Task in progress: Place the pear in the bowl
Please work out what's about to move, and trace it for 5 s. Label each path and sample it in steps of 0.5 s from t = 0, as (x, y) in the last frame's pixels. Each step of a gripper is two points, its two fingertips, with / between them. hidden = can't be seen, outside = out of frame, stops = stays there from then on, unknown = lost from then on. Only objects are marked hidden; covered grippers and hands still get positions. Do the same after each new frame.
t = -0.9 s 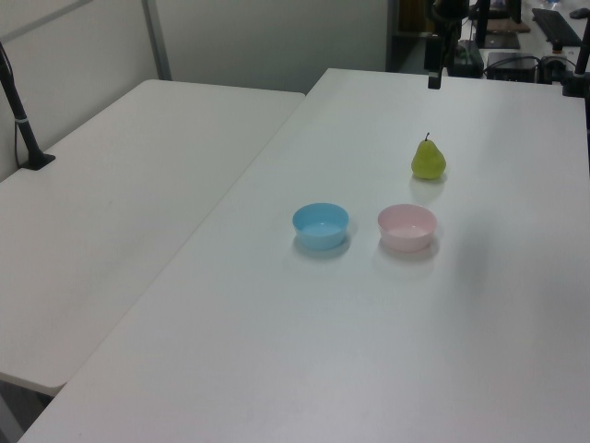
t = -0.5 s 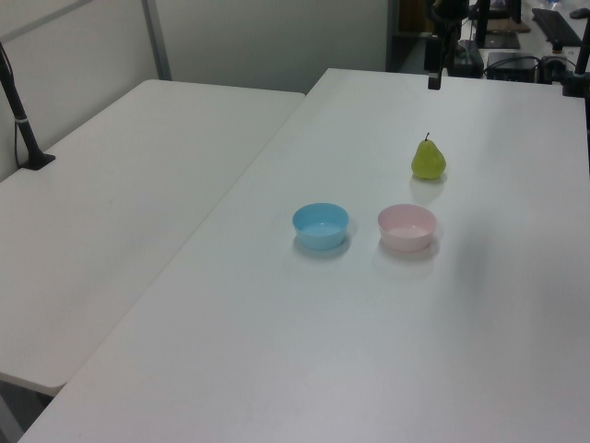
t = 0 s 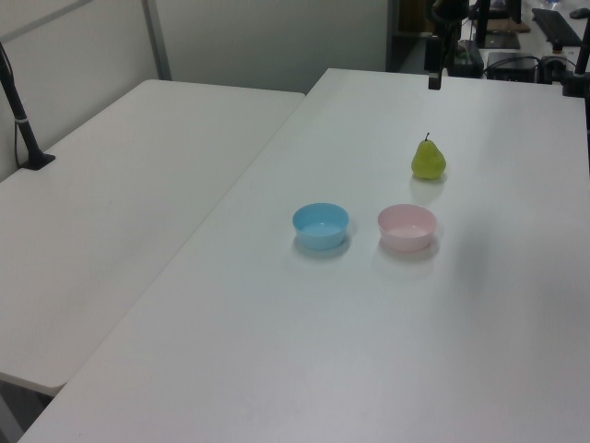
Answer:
green pear: (429, 161) (429, 161) (429, 161) (429, 161) (429, 161) (427, 157) (418, 162) (408, 181) (402, 207) (401, 220) (401, 221)
gripper: (448, 68)/(435, 89) (453, 63)/(442, 82) (443, 93)/(434, 112) (438, 127)/(432, 146) (433, 149)/(428, 168) (429, 154)/(426, 167) (422, 155)/(418, 170) (410, 173)/(403, 190) (406, 200)/(400, 218) (405, 209)/(397, 234) (417, 142)/(406, 166)

